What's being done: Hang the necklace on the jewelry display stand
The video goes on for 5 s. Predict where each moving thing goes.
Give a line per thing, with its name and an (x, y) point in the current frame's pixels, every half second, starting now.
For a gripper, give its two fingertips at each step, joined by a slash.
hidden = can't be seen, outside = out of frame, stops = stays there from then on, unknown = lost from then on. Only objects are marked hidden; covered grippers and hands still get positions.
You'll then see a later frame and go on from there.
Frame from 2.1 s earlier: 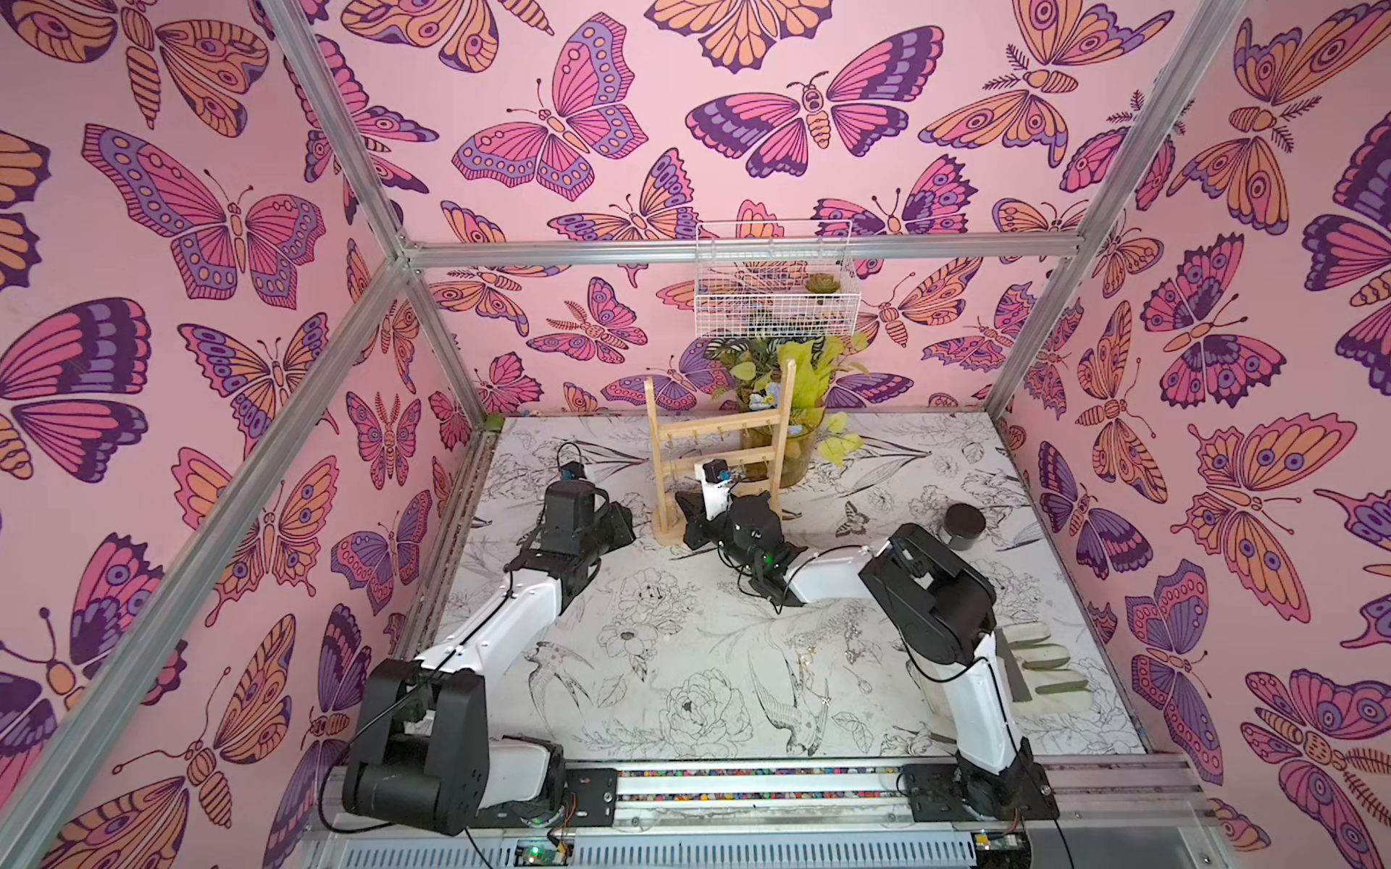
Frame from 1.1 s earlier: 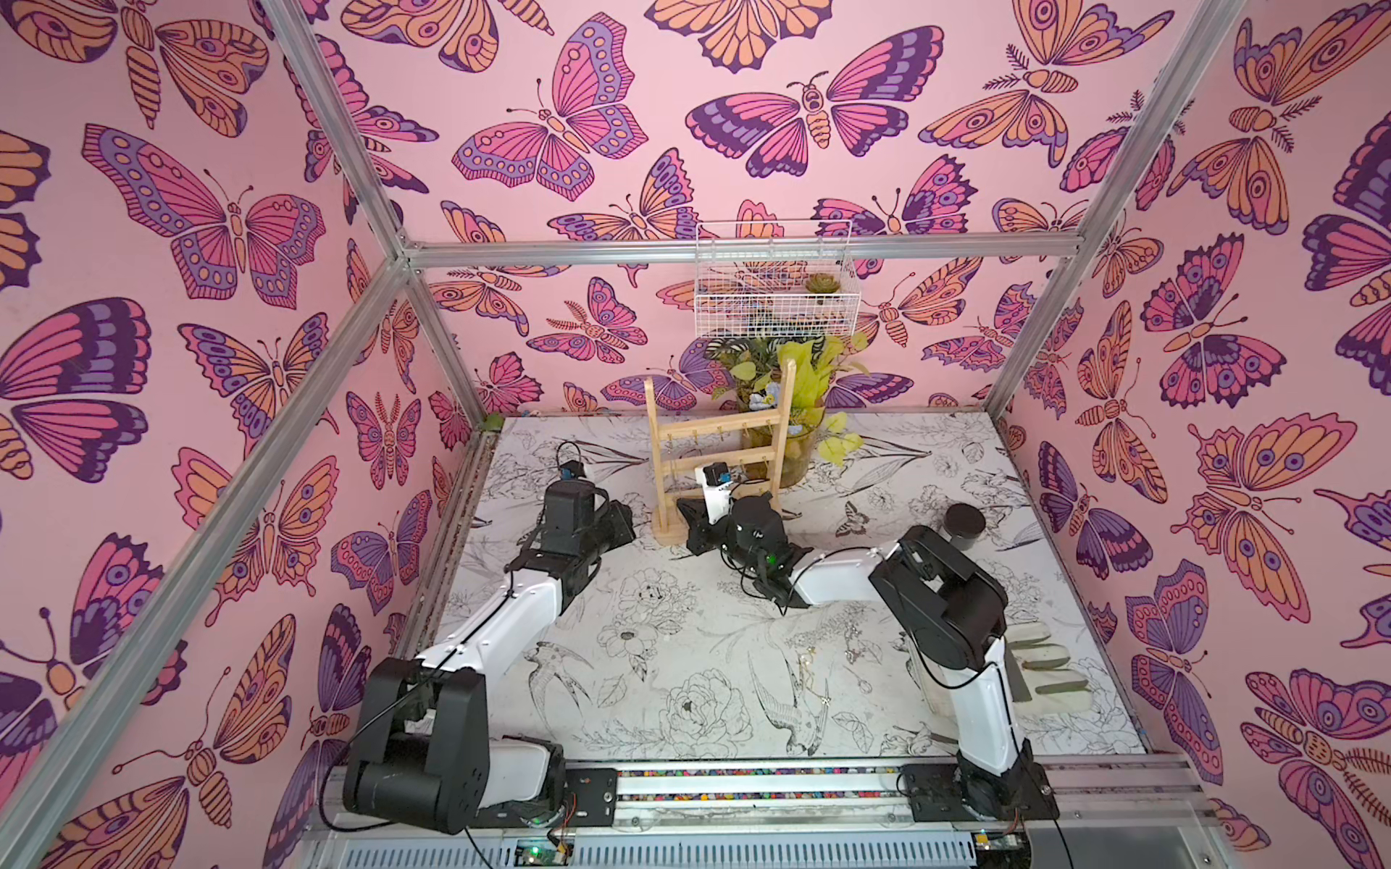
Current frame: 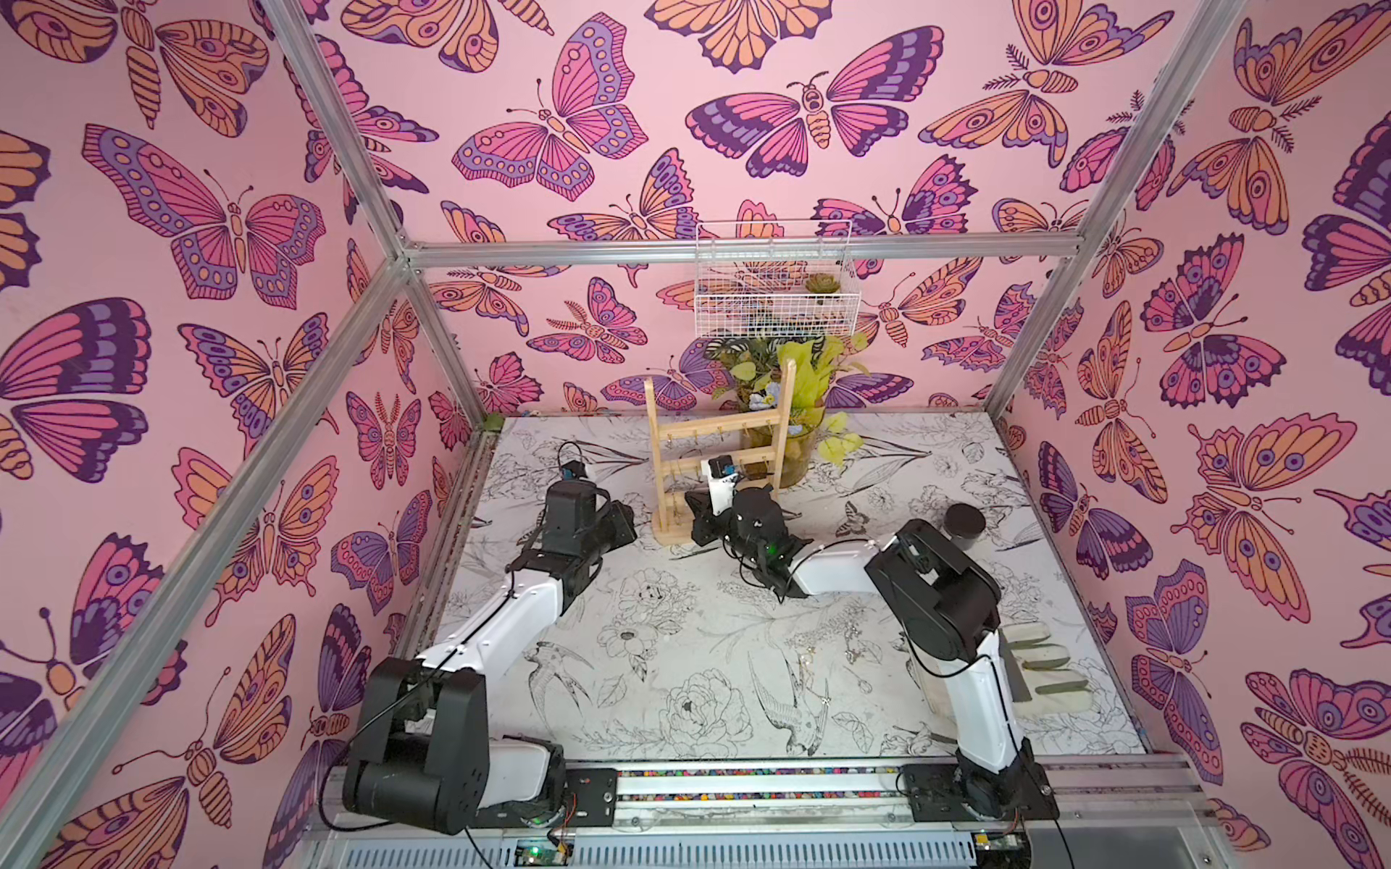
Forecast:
robot's left gripper: (618, 516)/(632, 511) (617, 516)/(631, 511) (619, 518)/(633, 512) (625, 520)/(639, 515) (662, 571)/(679, 568) (685, 617)/(704, 617) (670, 625)/(689, 624) (668, 623)/(686, 622) (664, 618)/(683, 617) (662, 618)/(682, 617) (675, 622)/(693, 622)
robot's right gripper: (685, 496)/(685, 496) (684, 496)/(685, 495) (682, 497)/(688, 494) (688, 499)/(702, 492) (733, 538)/(754, 531) (798, 646)/(818, 643) (809, 691)/(827, 688) (816, 705)/(835, 701) (824, 705)/(830, 703) (823, 698)/(825, 697) (822, 682)/(822, 682)

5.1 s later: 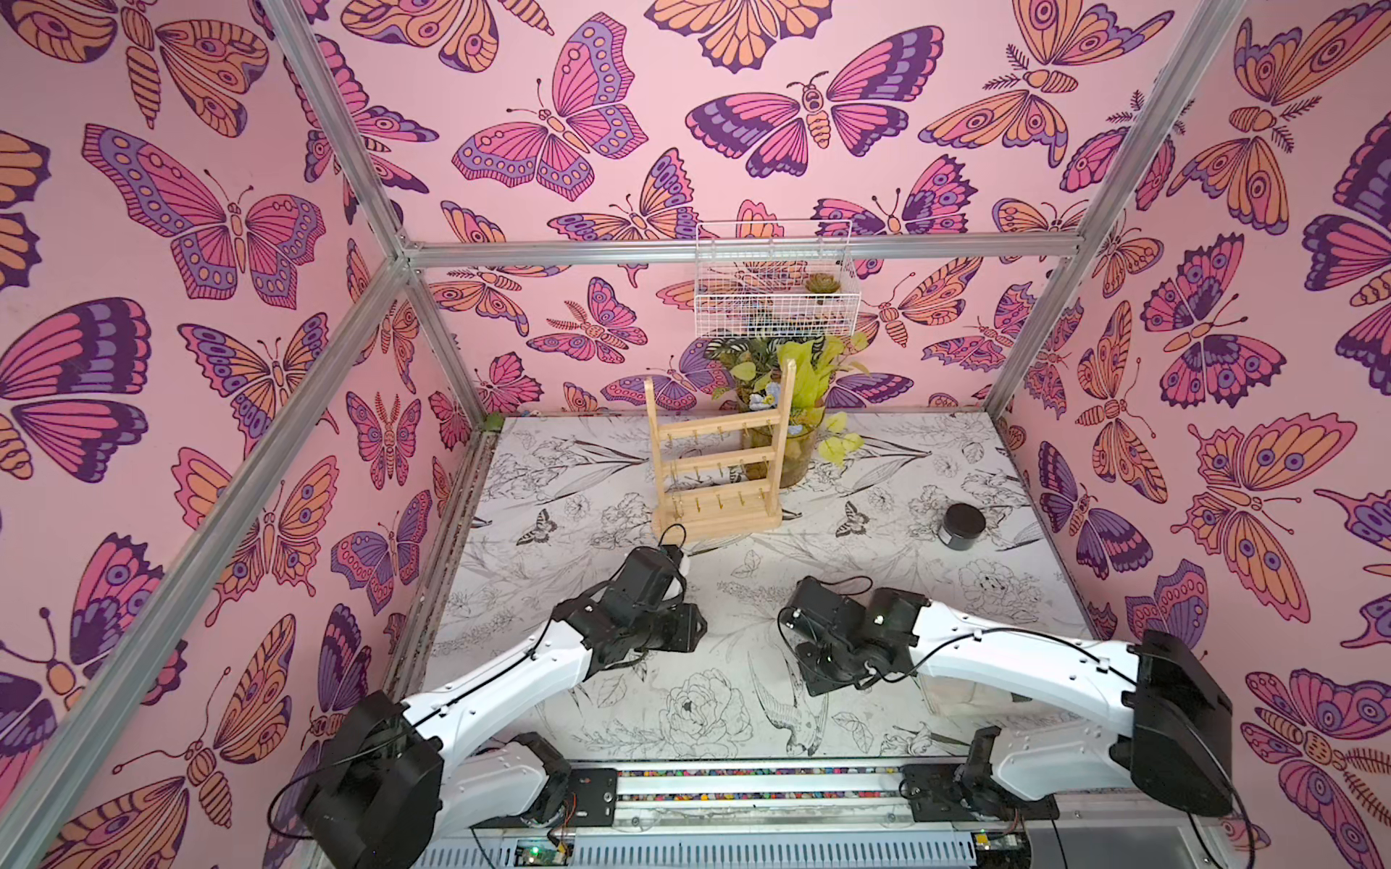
thin chain necklace: hidden (800, 663) (796, 648) (793, 634) (789, 625) (787, 619) stops
robot's left gripper: (686, 625)/(705, 626) (729, 602)/(747, 609) (756, 583)/(772, 595) (762, 573)/(778, 585) (751, 566)/(772, 586) (760, 564)/(777, 585) (767, 574)/(778, 590) (770, 579)/(777, 589) (771, 582)/(775, 588) stops
robot's right gripper: (817, 673)/(817, 673) (805, 617)/(805, 617) (797, 578)/(797, 578) (786, 572)/(786, 572) (782, 571)/(782, 571) (777, 568)/(777, 568) stops

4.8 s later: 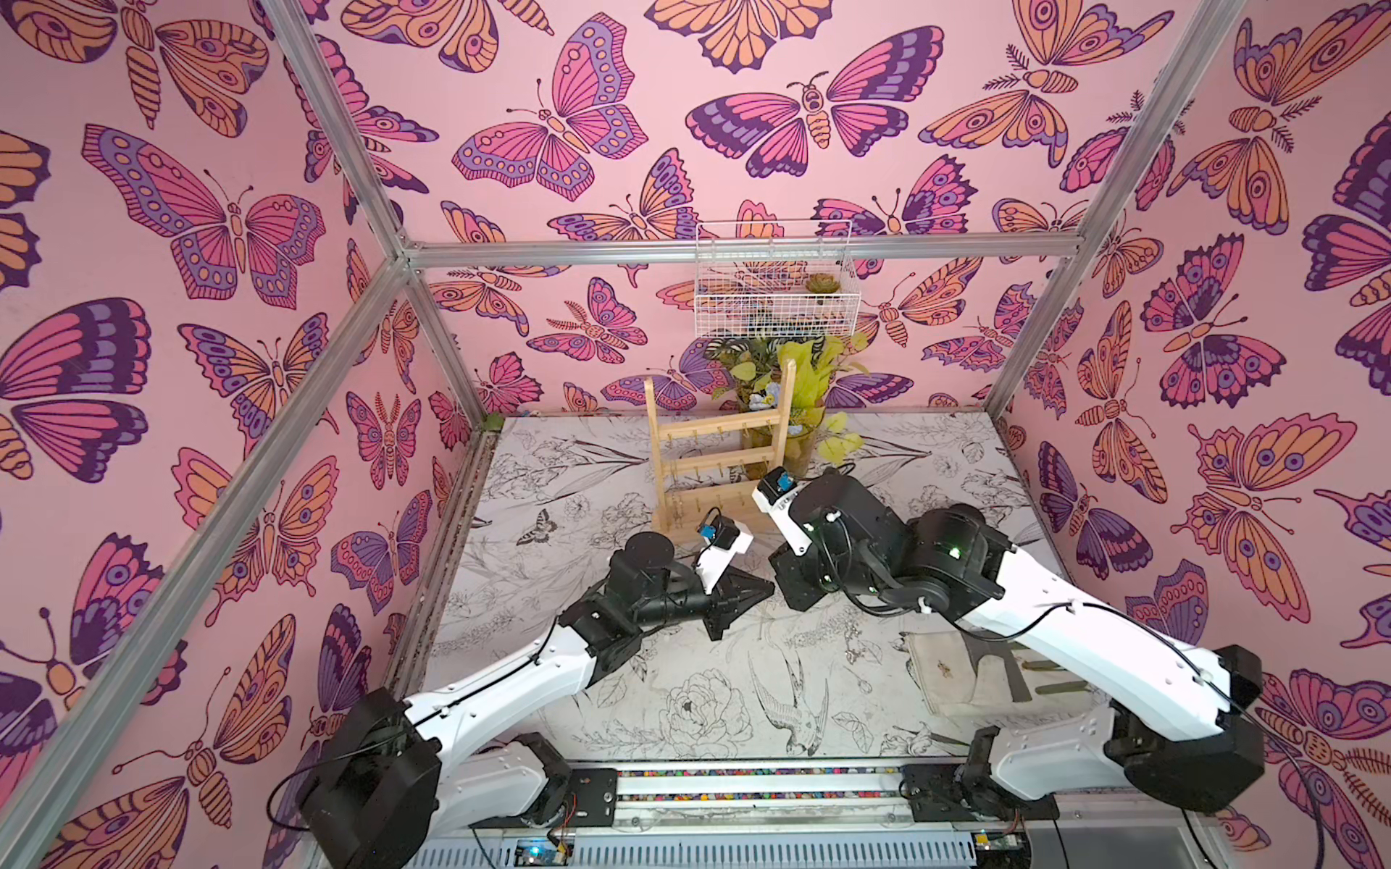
thin chain necklace: (780, 613) (776, 615) (761, 587) (747, 559) (740, 545) (739, 543) (739, 543) (737, 541) stops
robot's left gripper: (773, 588)/(773, 588) (776, 590)/(776, 591) (764, 564)/(764, 564) (743, 523)/(743, 523) (739, 511)/(739, 511) (738, 509)/(738, 509) (738, 509)/(738, 509) stops
robot's right gripper: (771, 562)/(771, 562) (758, 571)/(773, 559) (800, 556)/(821, 544) (762, 572)/(775, 560) (740, 530)/(749, 519) (734, 525)/(742, 516) (735, 521)/(742, 514) (731, 518)/(739, 510) (728, 515)/(733, 510) (731, 514)/(731, 514) (736, 500)/(736, 500)

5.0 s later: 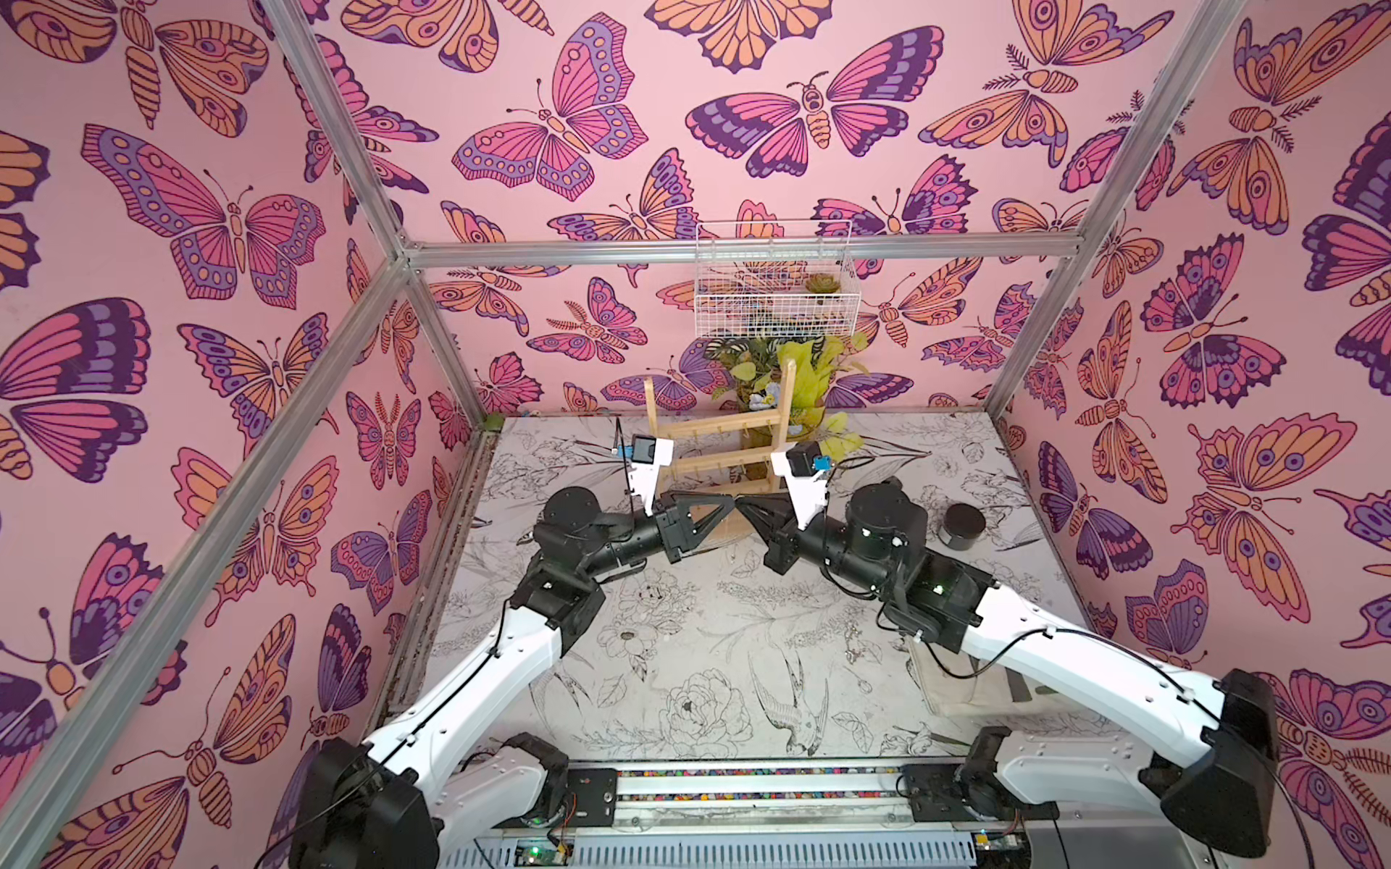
thin chain necklace: (733, 532) (734, 528) (730, 513) (727, 475) (724, 447) (720, 431) (716, 435) (713, 441) (714, 450) stops
robot's left gripper: (732, 500)/(733, 501) (732, 501)/(733, 502) (715, 495)/(716, 495) (709, 464)/(711, 464) (712, 440)/(713, 440) (706, 432)/(707, 432) (705, 432)/(706, 432) (705, 450)/(706, 450) (709, 468)/(710, 468) stops
robot's right gripper: (736, 500)/(736, 500) (738, 491)/(738, 491) (740, 483)/(740, 483) (747, 436)/(747, 436) (744, 405)/(744, 405) (734, 399)/(734, 399) (728, 396)/(728, 396) (725, 413)/(725, 413) (722, 424)/(727, 422) (727, 433)/(740, 426) (755, 473)/(770, 466)

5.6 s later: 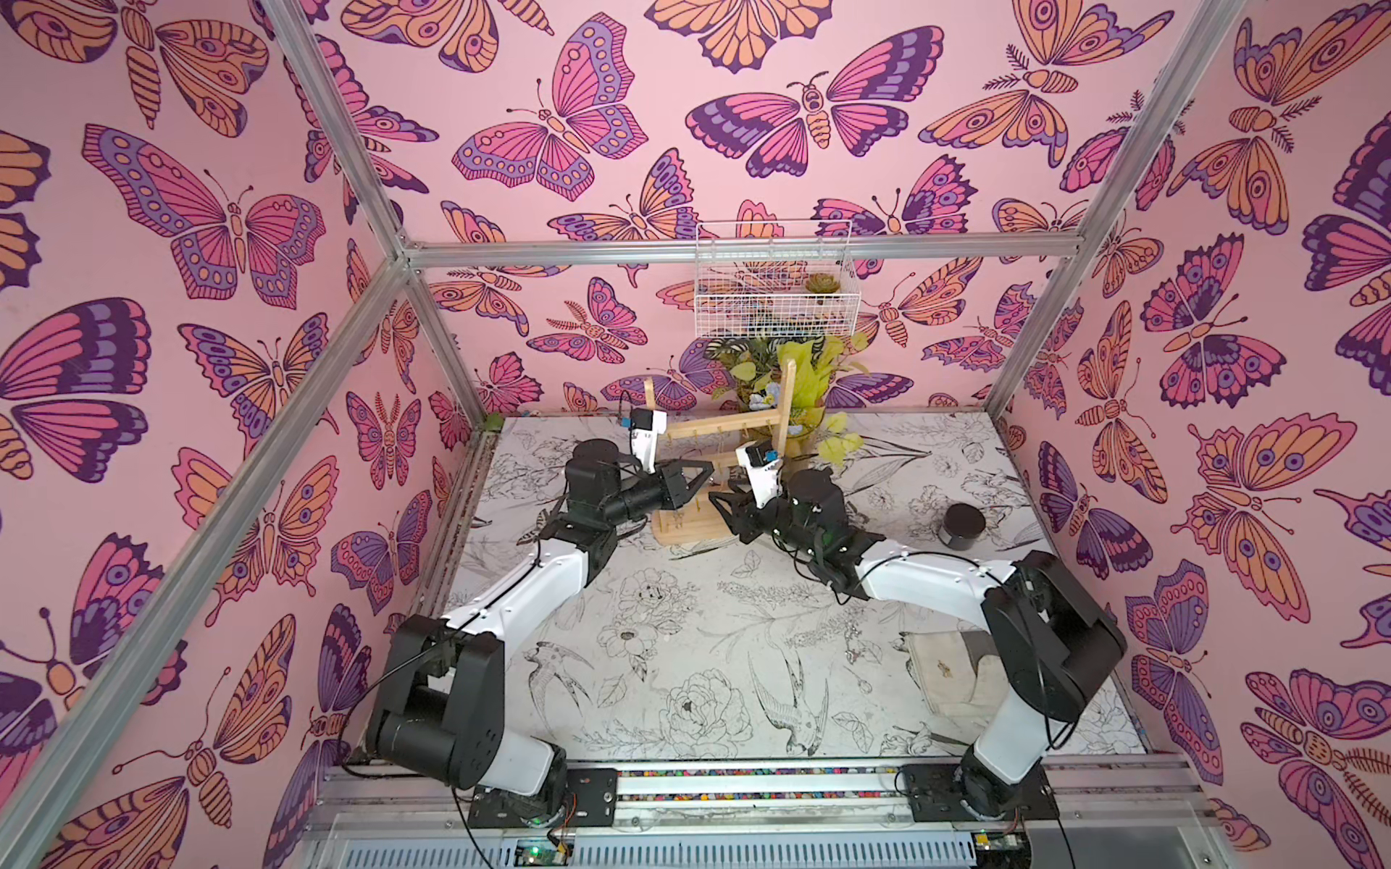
robot's left gripper: (713, 467)/(714, 467) (713, 465)/(714, 465) (713, 465)/(714, 465) (713, 464)/(714, 464) (713, 462)/(714, 462) (716, 464)/(717, 464) (720, 481)/(721, 481) (721, 492)/(723, 492) (718, 505)/(721, 504) (701, 502)/(709, 500) (684, 514)/(693, 511)
robot's right gripper: (710, 495)/(727, 484) (712, 487)/(727, 478) (710, 478)/(721, 470) (710, 472)/(713, 470) (717, 463)/(718, 462) (726, 465)/(726, 465) (729, 471)/(729, 471) (728, 474)/(731, 472) (728, 478)/(732, 475) (727, 481)/(734, 477) (711, 458)/(718, 454)

